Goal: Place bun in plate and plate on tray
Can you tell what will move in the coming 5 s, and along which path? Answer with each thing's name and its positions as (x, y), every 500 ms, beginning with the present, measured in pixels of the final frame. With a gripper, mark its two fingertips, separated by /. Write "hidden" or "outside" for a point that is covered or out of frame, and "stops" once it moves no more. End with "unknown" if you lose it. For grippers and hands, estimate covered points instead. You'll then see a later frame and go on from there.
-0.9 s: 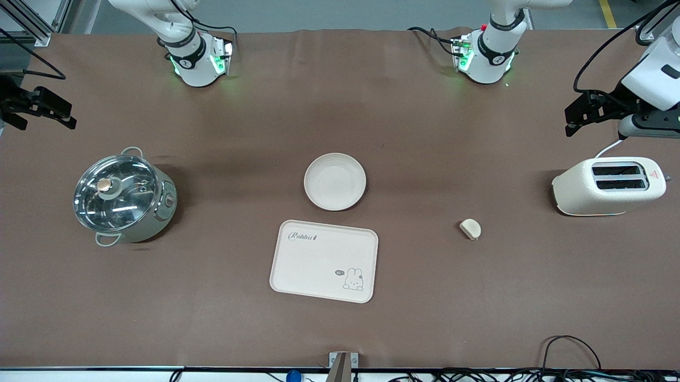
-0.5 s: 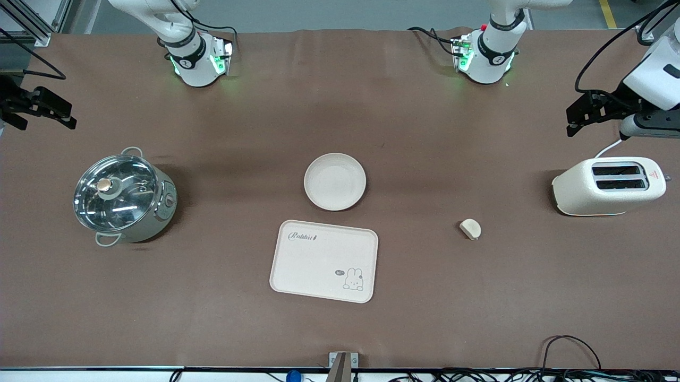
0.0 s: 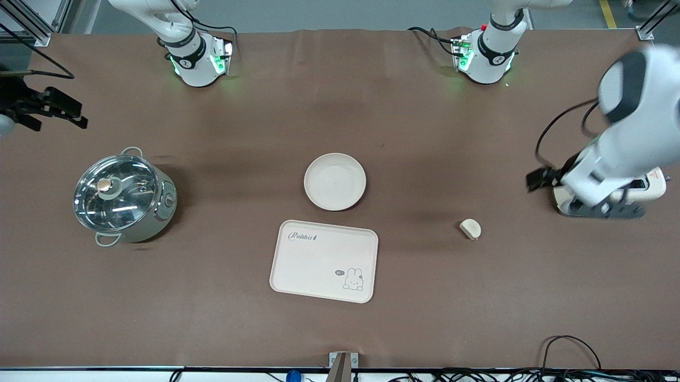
small white bun: (470, 228) (470, 228) (470, 228) (465, 229) (422, 219) hidden hidden hidden (346, 190) (348, 203) (344, 233)
round cream plate: (335, 181) (335, 181) (335, 181) (335, 181) (335, 181) (335, 181) (335, 181) (335, 181) (335, 181) (332, 195) (327, 225)
robot's left gripper: (532, 187)/(571, 189) (475, 241)/(503, 234) (460, 237)/(485, 230) (457, 232)/(471, 229) (427, 223)/(432, 223) (355, 192)/(358, 191) (339, 191)/(349, 188) (339, 198)/(367, 191) (433, 227)/(468, 230) (516, 209)/(557, 213) (548, 144)/(596, 149)
robot's right gripper: (42, 127)/(85, 125) (146, 159)/(180, 152) (198, 176)/(227, 170) (244, 169)/(272, 167) (274, 169)/(300, 168) (284, 174)/(309, 174) (292, 175)/(316, 175) (300, 178)/(314, 179) (306, 181)/(308, 181) (301, 189)/(303, 189) (309, 221)/(311, 221)

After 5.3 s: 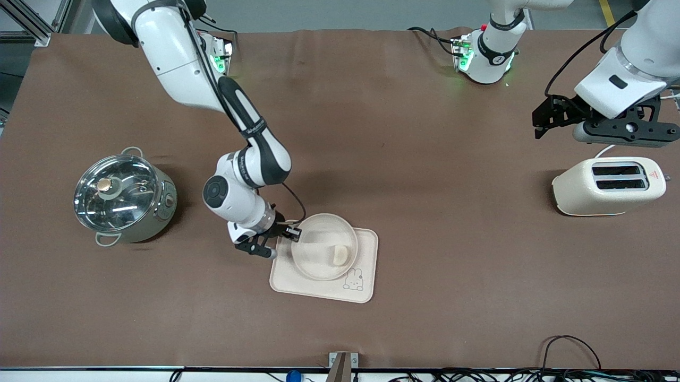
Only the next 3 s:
robot's left gripper: (537, 136)/(584, 141) (549, 142)/(597, 145) (552, 142)/(601, 145) (552, 142)/(601, 145) (576, 149)/(625, 151) (569, 150)/(616, 151) (563, 148)/(611, 150)
robot's right gripper: (295, 239)/(296, 240) (292, 247)/(294, 248) (291, 250)/(294, 251) (278, 252)/(294, 257) (222, 225)/(249, 231) (130, 182)/(166, 182) (46, 134)/(87, 135)

